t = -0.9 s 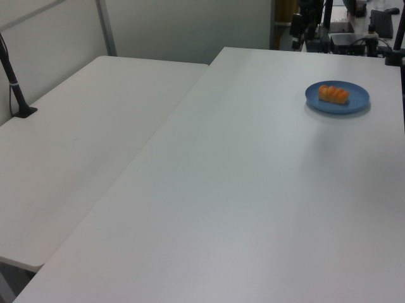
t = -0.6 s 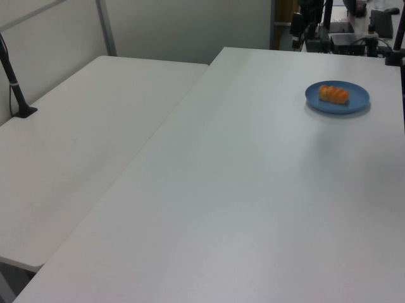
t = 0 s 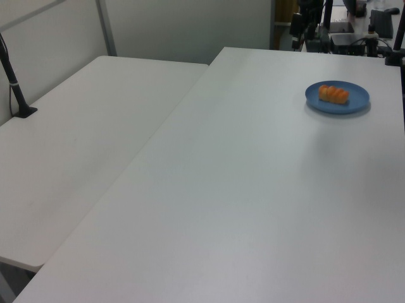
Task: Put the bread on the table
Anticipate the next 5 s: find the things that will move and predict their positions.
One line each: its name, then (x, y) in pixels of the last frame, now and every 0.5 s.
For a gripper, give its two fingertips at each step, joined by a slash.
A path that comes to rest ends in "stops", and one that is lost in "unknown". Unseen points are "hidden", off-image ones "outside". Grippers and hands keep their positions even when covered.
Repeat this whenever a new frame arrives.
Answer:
orange bread roll: (333, 95) (333, 95) (333, 95) (333, 95) (333, 95) (333, 95) (333, 95) (333, 95) (333, 93) (330, 87) (324, 69)
gripper: (309, 41)/(295, 49) (310, 41)/(296, 49) (315, 40)/(303, 48) (329, 53)/(319, 63) (339, 75)/(331, 86) (342, 80)/(334, 91) (340, 85)/(333, 96) (338, 91)/(333, 99) (335, 94)/(333, 98) (334, 88)/(332, 91) (326, 69)/(323, 71)

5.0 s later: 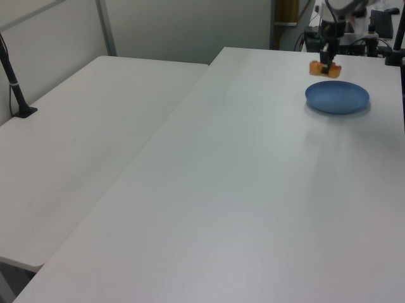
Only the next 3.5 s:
orange bread roll: (325, 69) (306, 59) (297, 84) (301, 123) (305, 146) (308, 157) stops
gripper: (327, 70)/(325, 73) (308, 60)/(306, 63) (297, 84)/(295, 87) (303, 128)/(302, 133) (308, 151)/(306, 162) (307, 143)/(304, 162) (294, 93)/(286, 109) (302, 56)/(290, 66)

